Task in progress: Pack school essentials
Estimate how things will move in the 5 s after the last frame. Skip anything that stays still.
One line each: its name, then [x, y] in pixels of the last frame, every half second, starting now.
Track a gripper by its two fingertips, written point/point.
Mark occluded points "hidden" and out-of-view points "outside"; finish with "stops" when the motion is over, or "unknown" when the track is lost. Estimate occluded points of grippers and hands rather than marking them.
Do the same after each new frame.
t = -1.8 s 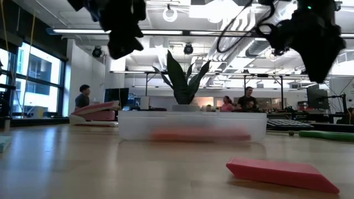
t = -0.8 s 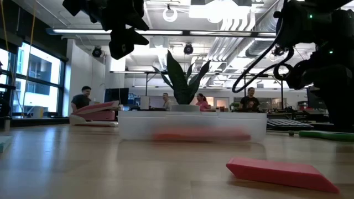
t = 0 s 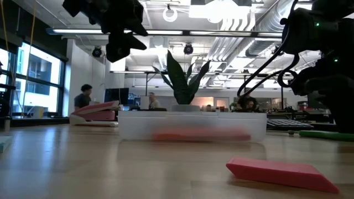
green-handled scissors: [322, 135] [311, 118] [230, 44] [208, 83] [210, 106] [216, 111] [219, 116] stops
robot's left gripper: [146, 48]/[147, 37] [127, 38]/[128, 28] [126, 32]/[126, 23] [125, 33]/[126, 24] [124, 34]/[125, 25] [123, 35]/[124, 26] [123, 35]/[123, 26] [99, 56]/[101, 42] [76, 53]/[78, 36] [61, 47]/[64, 26] [64, 48]/[69, 29]
robot's right gripper: [350, 144]/[352, 143] [325, 120]/[326, 120] [245, 54]/[246, 56] [228, 97]/[228, 98] [232, 110]/[232, 110] [236, 110]/[236, 111] [232, 99]/[234, 101] [213, 70]/[217, 72] [228, 46]/[232, 47] [233, 20]/[239, 27] outside/[221, 14]

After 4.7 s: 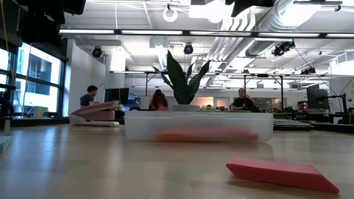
pink eraser: [282, 175] [282, 175] [282, 175] [282, 175] [284, 171] [285, 168] [284, 165] [254, 142] [184, 108] [185, 118] [185, 127]
robot's right gripper: [227, 8]/[232, 18] outside/[211, 15] [243, 56]/[244, 74] [259, 120]/[259, 128] [282, 185]/[276, 177] [290, 193]/[286, 182] outside/[294, 195] [244, 133]/[245, 133] [185, 105]/[188, 106] [182, 109]/[185, 109] [182, 106]/[188, 108]

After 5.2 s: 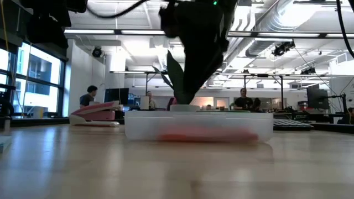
robot's left gripper: [68, 48]/[71, 30] [76, 45]/[80, 26] [85, 44]/[90, 26] [83, 44]/[89, 25] [71, 43]/[75, 23] [47, 53]/[48, 32] [22, 48]/[12, 21] [22, 15]/outside [19, 4]/outside outside outside
robot's right gripper: [187, 91]/[191, 93] [207, 48]/[209, 50] [252, 19]/[248, 29] [272, 18]/[268, 29] [277, 47]/[274, 56] [275, 56]/[275, 61] stops

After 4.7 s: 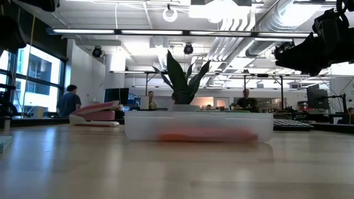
light blue sticky note pad: [2, 144] [2, 144] [2, 144] [2, 143] [9, 120] [98, 69] [159, 71] [177, 106] [178, 118] stops
robot's left gripper: outside outside outside outside [2, 143]/outside [117, 79]/[109, 74] [180, 79]/[177, 73] [183, 94]/[180, 85] [181, 86]/[182, 71] [155, 54]/[157, 36] [122, 68]/[131, 50]

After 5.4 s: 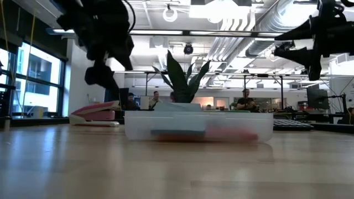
translucent pencil box with teal lid: [199, 126] [199, 126] [199, 126] [199, 126] [199, 126] [199, 126] [198, 126] [197, 126] [198, 111] [199, 102] [200, 105]
robot's left gripper: [122, 92]/[133, 70] [124, 101]/[134, 86] [133, 95]/[133, 95] [136, 122]/[136, 122] [146, 128]/[146, 128] [156, 124]/[156, 124] [158, 125]/[158, 125] [161, 121]/[161, 121] [162, 101]/[162, 101] [160, 84]/[160, 84] [157, 87]/[157, 87]
robot's right gripper: [274, 40]/[274, 53] [272, 37]/[272, 50] [266, 53]/[271, 63] [251, 74]/[258, 85] [263, 79]/[272, 94] [279, 62]/[289, 84] [269, 83]/[282, 111] [219, 111]/[235, 135] [219, 117]/[233, 133] [216, 117]/[229, 133] [208, 98]/[221, 117]

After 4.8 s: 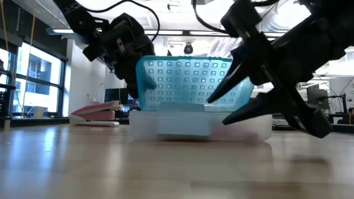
translucent pencil box with teal lid: [199, 100] [201, 113] [202, 118] [202, 118] [196, 118] stops
robot's left gripper: [156, 86]/[156, 86] [156, 89]/[156, 89] [161, 75]/[161, 75] [165, 92]/[165, 92] [163, 104]/[163, 104] [163, 96]/[163, 96] [155, 4]/[155, 4] outside [89, 27]/[89, 27] [90, 57]/[90, 57] [91, 59]/[91, 59]
robot's right gripper: [208, 105]/[221, 122] [215, 64]/[228, 91] [218, 57]/[227, 69] [231, 83]/[232, 84] [230, 103]/[230, 103] [231, 94]/[231, 94] [213, 27]/[213, 27] outside [262, 13]/[262, 13] [262, 49]/[262, 49] [262, 57]/[262, 57]

